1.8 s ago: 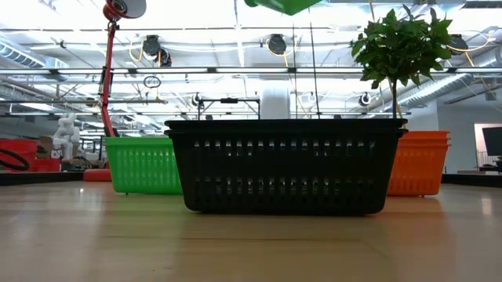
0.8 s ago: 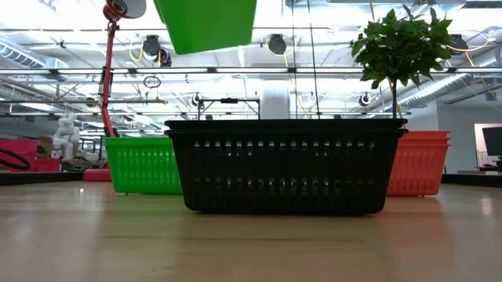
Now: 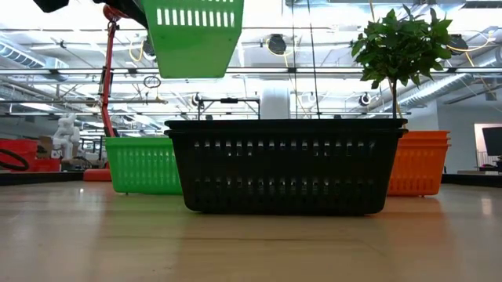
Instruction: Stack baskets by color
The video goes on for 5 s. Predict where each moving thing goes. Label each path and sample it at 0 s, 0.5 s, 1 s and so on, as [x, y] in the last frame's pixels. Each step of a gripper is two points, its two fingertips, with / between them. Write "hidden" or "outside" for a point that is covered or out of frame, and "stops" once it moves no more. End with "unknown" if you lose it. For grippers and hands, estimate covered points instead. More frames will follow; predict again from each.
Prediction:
green plastic basket: [193, 31] [191, 36] [182, 46] [174, 57] [166, 67] [162, 94] [158, 112] [159, 107] [161, 112] [163, 135] [163, 158]
robot's left gripper: [154, 26]/[152, 27] [154, 36]/[153, 37] [143, 78]/[142, 78] [134, 70]/[133, 71] [143, 64]/[143, 64] [141, 89]/[141, 89] [135, 108]/[134, 109] [139, 120]/[137, 121] [143, 120]/[138, 122] [145, 119]/[140, 122] [162, 102]/[138, 120]

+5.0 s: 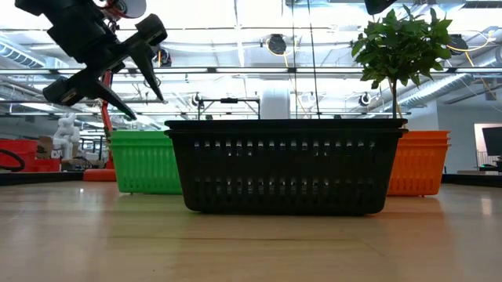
black plastic basket: hidden hidden hidden hidden hidden hidden hidden hidden [145, 36] [191, 46] [200, 40]
robot's left gripper: [162, 102]/[138, 120] [143, 59]/[121, 74] [72, 37]/[56, 34] outside outside outside outside outside outside [174, 27]/[173, 26] [181, 11]/[178, 9]
robot's right gripper: outside outside outside outside outside outside outside outside outside outside outside/[239, 1]

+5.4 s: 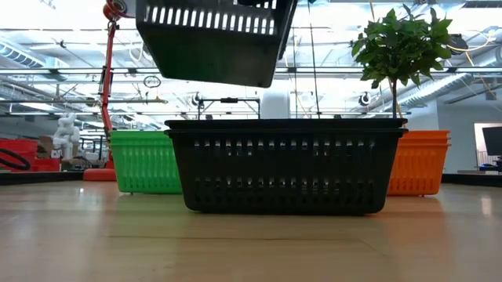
black plastic basket: [215, 33] [241, 23] [268, 14] [281, 18] [274, 43] [267, 69] [275, 82] [284, 118] [286, 136] [286, 149] [286, 151]
robot's right gripper: outside/[242, 2] outside outside outside outside [308, 45]/[308, 45] [315, 55]/[315, 55] [323, 78]/[321, 79] [352, 20]/[338, 32] outside outside

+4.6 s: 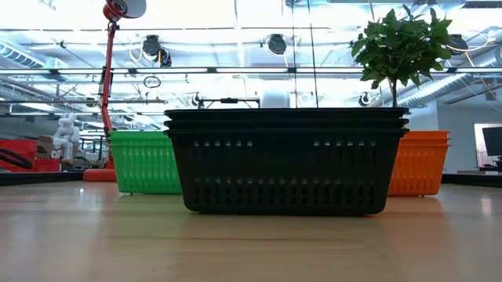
robot's left gripper: outside outside outside [170, 41]/[170, 41] [166, 59]/[166, 59] [134, 68]/[134, 68] [127, 46]/[126, 45] [127, 42]/[126, 42] [126, 34]/[125, 33] [120, 30]/[119, 29] [120, 33]/[119, 33]
robot's right gripper: outside outside [427, 18]/[427, 18] [410, 48]/[410, 48] [404, 78]/[404, 78] [407, 76]/[407, 76] [412, 61]/[412, 61] [418, 59]/[418, 59] [406, 57]/[406, 57] [403, 67]/[403, 67] [403, 69]/[403, 69]

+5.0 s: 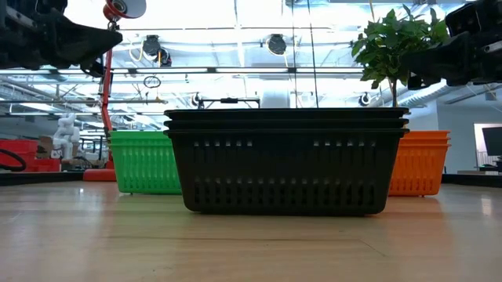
robot's left gripper: [120, 33]/[119, 33] [109, 40]/[109, 40] [107, 54]/[107, 54] [111, 62]/[110, 61] [111, 60]/[110, 60] [112, 61]/[111, 60] [112, 58]/[111, 58] stops

